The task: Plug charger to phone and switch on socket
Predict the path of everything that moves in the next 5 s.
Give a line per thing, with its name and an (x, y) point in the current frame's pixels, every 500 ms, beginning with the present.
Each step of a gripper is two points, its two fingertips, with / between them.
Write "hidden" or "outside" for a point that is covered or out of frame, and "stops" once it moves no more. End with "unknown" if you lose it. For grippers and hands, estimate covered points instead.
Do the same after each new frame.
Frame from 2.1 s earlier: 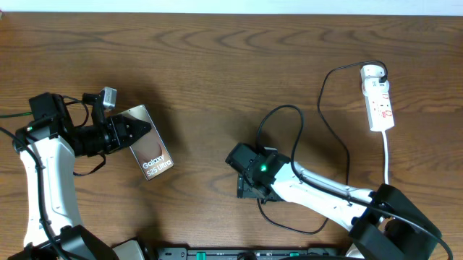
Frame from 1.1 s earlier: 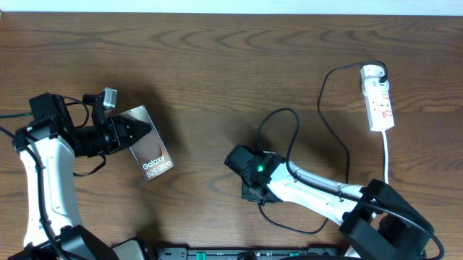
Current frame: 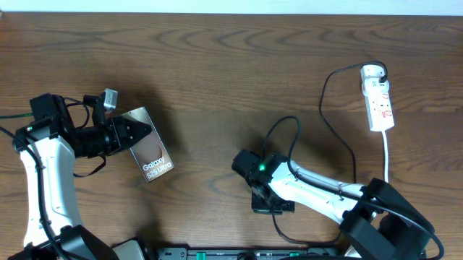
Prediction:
Galaxy smartphone: (147, 144) (147, 143) (147, 142) (158, 136) (173, 130) (176, 126) (176, 123) (177, 120) (178, 119) stops
black charger cable: (352, 153) (348, 153) (343, 153) (336, 156) (325, 158) (320, 158) (317, 158) (315, 157) stops
robot's left gripper: (148, 129)/(149, 129) (148, 129)/(149, 129) (148, 128)/(149, 128) (160, 113)/(160, 114) (185, 115)/(185, 115) (183, 108)/(183, 108) (183, 105)/(183, 106) (186, 106)/(186, 106) (187, 103)/(188, 103) stops
robot's right gripper: (272, 210)/(272, 210) (271, 209)/(271, 209) (240, 149)/(240, 149) (232, 169)/(232, 169) (215, 178)/(215, 178) (211, 178)/(211, 178) (205, 173)/(205, 173) (201, 169)/(201, 169) stops

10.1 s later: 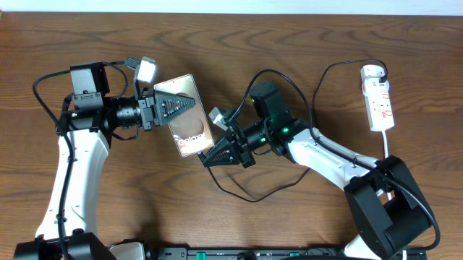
Galaxy smartphone: (184, 116) (184, 116) (183, 115) (183, 115) (182, 113) (183, 112) (183, 110) (183, 109) (183, 109) (183, 108) (178, 107)
robot's left gripper: (193, 101)/(193, 102) (193, 101)/(193, 102) (193, 101)/(193, 102) (193, 101)/(193, 101) (192, 99)/(193, 100) (192, 99)/(192, 99) (192, 98)/(192, 98) (192, 97)/(192, 98) (192, 97)/(192, 97) (192, 97)/(192, 97) (185, 95)/(185, 95)
robot's right gripper: (204, 162)/(204, 162) (200, 164)/(200, 164) (199, 162)/(199, 162) (198, 162)/(198, 162) (198, 159)/(198, 159) (199, 157)/(199, 157) (200, 154)/(200, 154) (201, 152)/(201, 152) stops

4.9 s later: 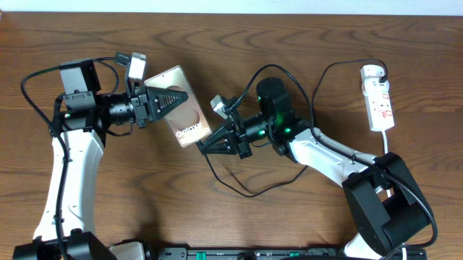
Galaxy smartphone: (178, 107) (177, 106) (161, 102) (143, 112) (146, 138) (153, 156) (161, 163) (167, 162) (170, 162) (174, 163) (176, 164)
black charger cable: (313, 155) (314, 155) (312, 154) (307, 150) (308, 152) (311, 158) (314, 159) (317, 159) (320, 159) (323, 159) (324, 159)
robot's left gripper: (185, 95)/(185, 95) (184, 94)/(184, 95) (176, 91)/(176, 92) (145, 100)/(146, 100) (145, 127)/(146, 126) (150, 147)/(151, 147) (158, 154)/(159, 154) (163, 154)/(164, 152) (161, 158)/(167, 151) (160, 165)/(170, 153) (158, 171)/(170, 154)
robot's right gripper: (202, 149)/(202, 149) (205, 154)/(201, 139) (209, 155)/(203, 134) (229, 132)/(243, 127) (247, 128)/(272, 129) (265, 123)/(295, 125) stops

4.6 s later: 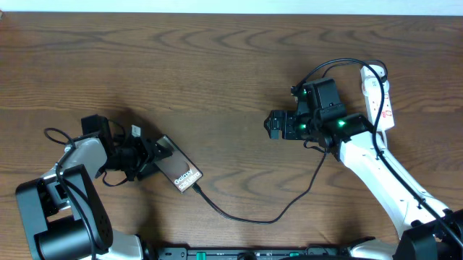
robot's left gripper: (160, 166)/(170, 154) (158, 172)/(171, 154) (141, 158)/(159, 141) (125, 147)/(151, 133) stops
robot's right gripper: (266, 123)/(297, 125) (266, 123)/(297, 125) (269, 124)/(300, 126) (272, 122)/(305, 124) (364, 78)/(405, 93) (408, 64)/(443, 79) (384, 71)/(410, 81) (368, 75)/(393, 84) (364, 78)/(391, 87) (361, 85)/(388, 95) (359, 84)/(386, 94)

